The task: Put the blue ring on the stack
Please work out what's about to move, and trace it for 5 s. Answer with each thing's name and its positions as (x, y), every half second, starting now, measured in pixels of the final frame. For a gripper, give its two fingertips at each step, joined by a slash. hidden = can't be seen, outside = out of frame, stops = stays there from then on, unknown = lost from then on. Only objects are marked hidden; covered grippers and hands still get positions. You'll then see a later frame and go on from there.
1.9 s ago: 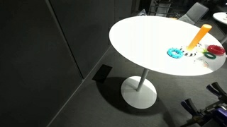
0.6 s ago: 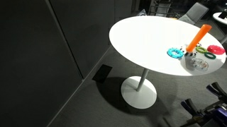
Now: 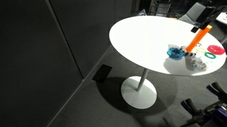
blue ring: (175, 53) (175, 53) (175, 53) (175, 53) (175, 53) (175, 53) (175, 53) (175, 53) (175, 53) (176, 50) (177, 45)
gripper: (201, 30)/(193, 32) (192, 36)/(184, 40) (191, 36)/(183, 40) (185, 40)/(177, 46) (183, 46)/(174, 52) (180, 48)/(172, 54) (179, 50)/(171, 55) (179, 50)/(171, 55) (177, 53)/(171, 56) (175, 53)/(172, 54) (175, 47)/(172, 49)

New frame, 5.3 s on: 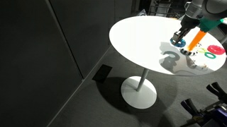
blue ring: (178, 42) (181, 34) (185, 24) (190, 17) (196, 15) (202, 16) (207, 19) (211, 20) (213, 21) (214, 22) (214, 23)
gripper: (176, 43)/(173, 44) (180, 34)/(177, 36) (183, 25)/(180, 26) (188, 17)/(185, 18) (195, 14)/(192, 15) (200, 16)/(197, 17) (205, 19)/(202, 21) (211, 20)/(207, 22) (212, 21)/(209, 23) (213, 22)/(209, 23) (213, 23)/(210, 25)

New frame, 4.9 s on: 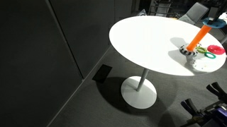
blue ring: (214, 23) (214, 24) (211, 24) (209, 25) stops
gripper: (213, 23)/(210, 25) (213, 24)/(209, 25) (212, 24)/(209, 26) (212, 24)/(208, 26) (211, 24)/(208, 26) (212, 22)/(205, 26) (214, 20)/(204, 25) (212, 19)/(202, 23) (209, 18)/(199, 22) (207, 19)/(198, 23) (206, 20)/(197, 24)

